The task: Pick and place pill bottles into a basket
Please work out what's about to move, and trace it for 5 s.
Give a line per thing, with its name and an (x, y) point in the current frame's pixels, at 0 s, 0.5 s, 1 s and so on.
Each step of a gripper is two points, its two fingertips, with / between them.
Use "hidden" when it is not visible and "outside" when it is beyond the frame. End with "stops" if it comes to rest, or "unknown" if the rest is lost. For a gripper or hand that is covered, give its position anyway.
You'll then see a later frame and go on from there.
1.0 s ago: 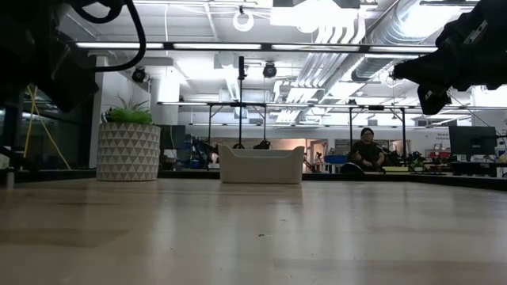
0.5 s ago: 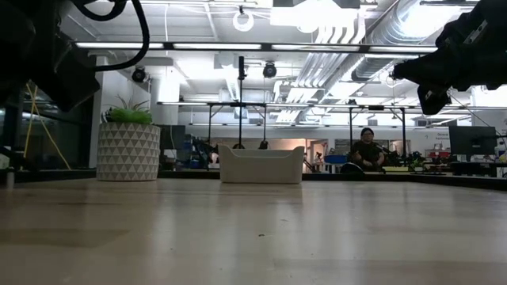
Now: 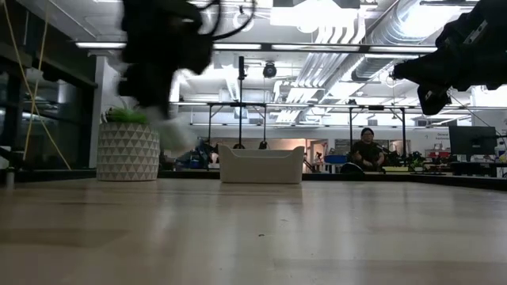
white pill bottle: (170, 131) (200, 133) (230, 135) (257, 153) (259, 161) hidden hidden hidden hidden hidden hidden
robot's left gripper: (155, 132)/(166, 124) (239, 105)/(250, 99) (233, 135)/(243, 132) (232, 136)/(249, 133) (265, 62)/(268, 51) (205, 1)/outside outside (113, 23)/(111, 21) (118, 42)/(115, 39) (119, 47)/(117, 45) (126, 53)/(110, 38)
robot's right gripper: (395, 71)/(395, 71) (395, 71)/(395, 71) (395, 71)/(395, 71) (395, 71)/(395, 71) (395, 70)/(395, 71) (396, 55)/(396, 55) (396, 38)/(396, 38) (394, 55)/(394, 56) (394, 71)/(394, 71) stops

